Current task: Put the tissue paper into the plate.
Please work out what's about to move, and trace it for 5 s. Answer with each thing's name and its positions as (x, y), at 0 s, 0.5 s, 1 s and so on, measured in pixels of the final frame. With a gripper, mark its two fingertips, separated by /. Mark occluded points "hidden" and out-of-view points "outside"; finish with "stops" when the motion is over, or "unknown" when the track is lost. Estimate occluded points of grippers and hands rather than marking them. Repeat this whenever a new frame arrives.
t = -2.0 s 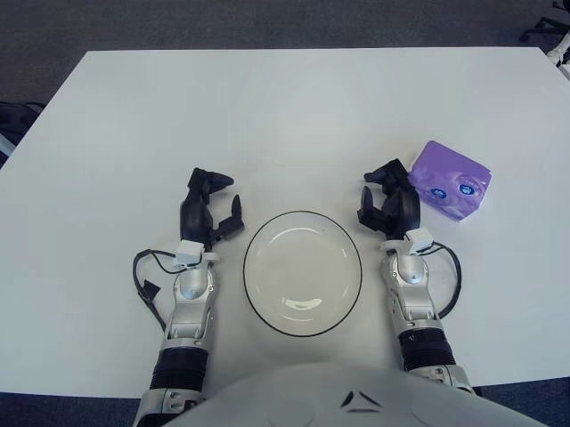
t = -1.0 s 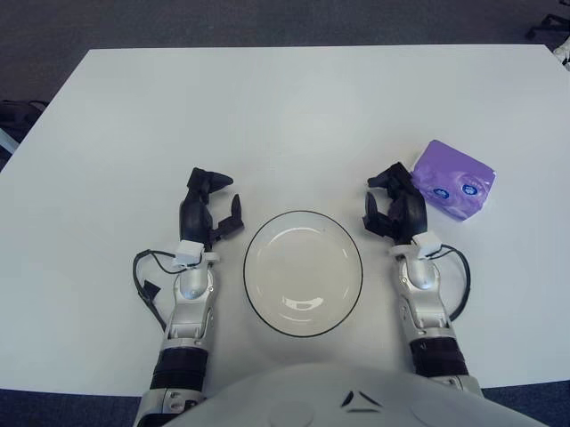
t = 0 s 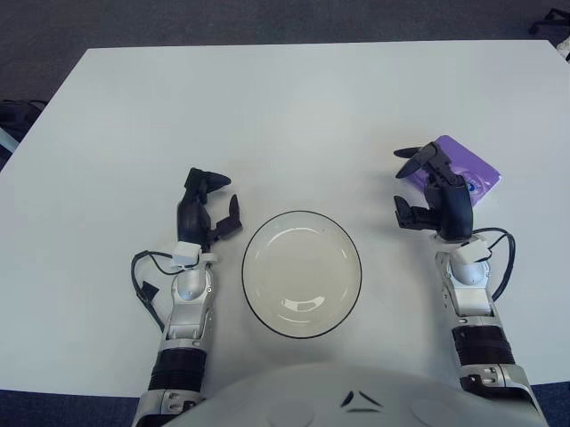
right gripper: (395, 196)/(396, 177) (443, 149)/(447, 109) (500, 127)/(534, 78) (464, 135)/(520, 71) (449, 176)/(481, 93) (451, 186)/(477, 101) (452, 187)/(475, 101) (445, 188)/(460, 106) (430, 191)/(433, 114) (415, 193)/(407, 123) (412, 192)/(405, 123)

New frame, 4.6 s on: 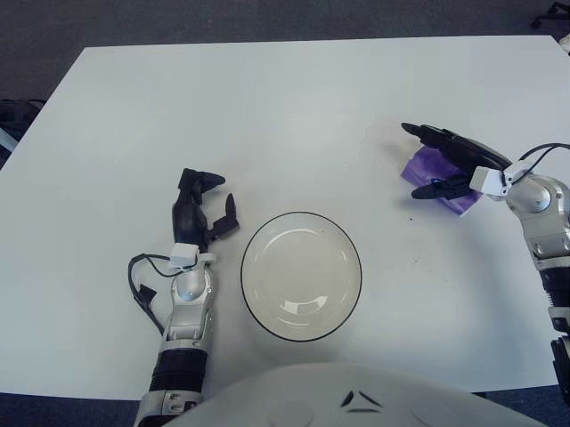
left gripper: (230, 194)/(225, 181) (229, 195)/(225, 181) (228, 195)/(224, 182) (228, 197)/(223, 184) (227, 200)/(221, 186) (226, 201)/(220, 188) (225, 202)/(219, 189) (224, 204)/(219, 190) (224, 205)/(218, 191) stops
right gripper: (411, 194)/(402, 125) (412, 192)/(406, 123) (412, 190)/(410, 122) (410, 190)/(413, 121) (410, 190)/(414, 122) (408, 186)/(418, 121) (409, 179)/(417, 124) (411, 172)/(416, 125) (413, 167)/(415, 131) (414, 167)/(413, 145) (419, 174)/(418, 161)

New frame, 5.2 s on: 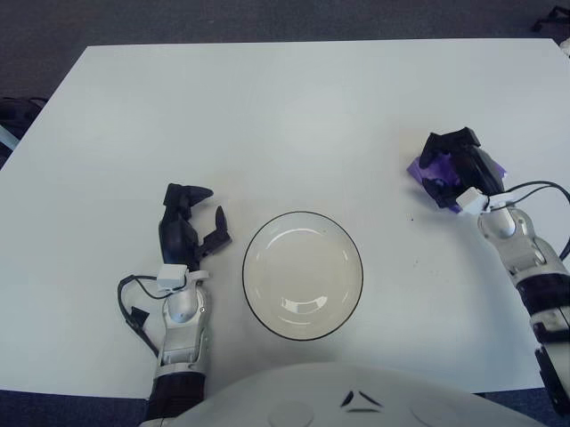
purple tissue pack: (456, 173) (467, 187) (475, 181) stops
left gripper: (220, 206)/(213, 193) (214, 208)/(206, 195) (211, 209)/(203, 196) stops
right gripper: (423, 179)/(421, 167) (428, 196)/(427, 181) (436, 191)/(436, 179) (441, 179)/(439, 165) (443, 168)/(443, 154) (447, 167)/(445, 136) (470, 178)/(453, 116) (488, 188)/(459, 110) (494, 199)/(461, 124) (499, 210)/(463, 138) (496, 215)/(461, 143)

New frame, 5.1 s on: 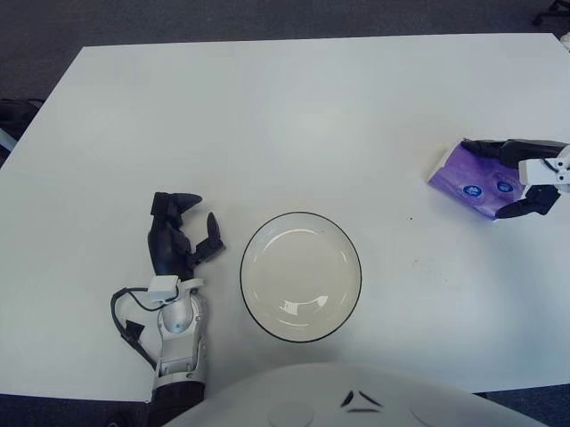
purple tissue pack: (478, 179) (481, 176) (476, 173) (471, 171) (470, 168) (471, 166) (472, 164) (474, 164) (478, 165) (471, 167) (451, 157)
left gripper: (211, 213)/(202, 198) (210, 213)/(201, 199) (208, 214)/(198, 200) (206, 214)/(196, 201) (204, 215)/(194, 202) (202, 217)/(192, 204) (199, 219)/(189, 206) (197, 222)/(187, 208) (195, 223)/(185, 209) stops
right gripper: (495, 215)/(460, 143) (478, 207)/(460, 140) (464, 191)/(461, 137) (451, 180)/(460, 135) (444, 177)/(459, 135) (441, 176)/(462, 136) (440, 175)/(464, 138) (444, 168)/(463, 138) (454, 166)/(462, 141) (450, 168)/(457, 142) (440, 158)/(443, 128)

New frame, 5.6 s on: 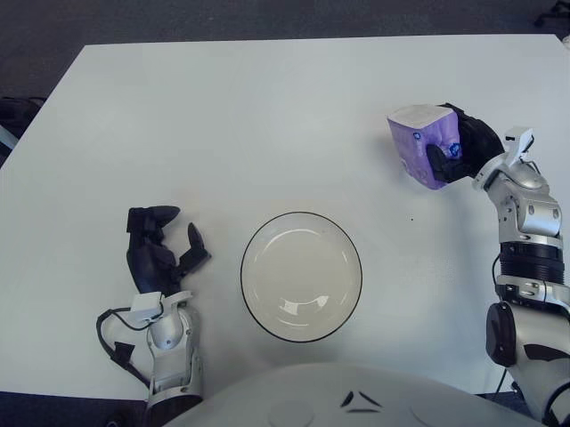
purple tissue pack: (426, 145) (401, 156) (372, 184) (343, 212) (328, 233) (326, 244) (319, 249) (313, 253) (311, 243) stops
right gripper: (428, 146)/(426, 110) (410, 164)/(395, 121) (390, 198)/(359, 154) (371, 231)/(323, 187) (361, 254)/(303, 215) (359, 259)/(295, 221) (354, 258)/(281, 210) (350, 257)/(267, 200) (352, 254)/(270, 193) (352, 238)/(282, 171) (364, 212)/(312, 137)

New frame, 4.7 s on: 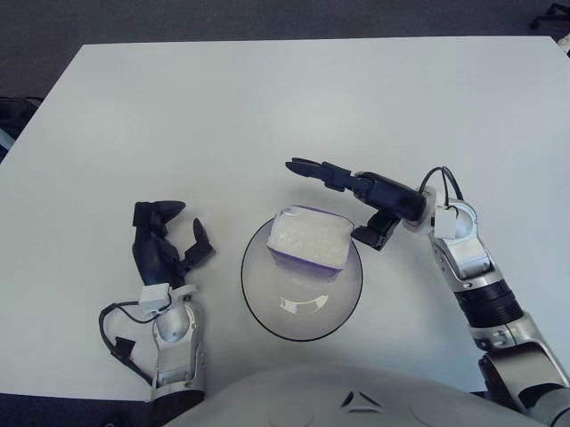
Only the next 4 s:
left gripper: (196, 218)/(185, 205) (196, 215)/(185, 203) (196, 213)/(186, 200) (198, 211)/(187, 197) (198, 210)/(188, 197) (199, 210)/(189, 197) (203, 210)/(192, 196) (208, 210)/(200, 195) (211, 210)/(204, 195)
right gripper: (352, 233)/(286, 164) (367, 205)/(324, 131) (378, 189)/(359, 129) (389, 175)/(376, 151) (386, 176)/(377, 160) (383, 177)/(378, 168) (377, 178)/(376, 171) (373, 177)/(373, 172) (370, 177)/(371, 172)

